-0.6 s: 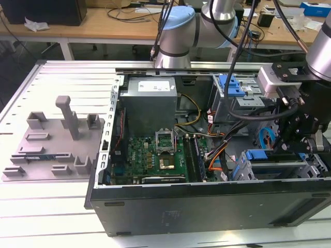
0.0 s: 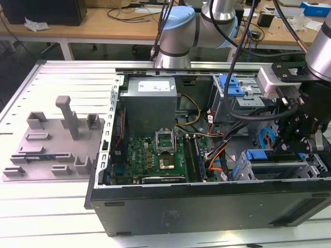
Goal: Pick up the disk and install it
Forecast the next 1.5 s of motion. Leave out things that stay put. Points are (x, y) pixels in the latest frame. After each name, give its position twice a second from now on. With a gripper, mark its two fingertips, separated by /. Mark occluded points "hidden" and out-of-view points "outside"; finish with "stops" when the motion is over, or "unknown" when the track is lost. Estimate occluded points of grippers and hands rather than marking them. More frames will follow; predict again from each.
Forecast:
gripper: (280, 149)/(281, 151) (279, 145)/(283, 153) (279, 135)/(285, 147) (280, 125)/(285, 136)

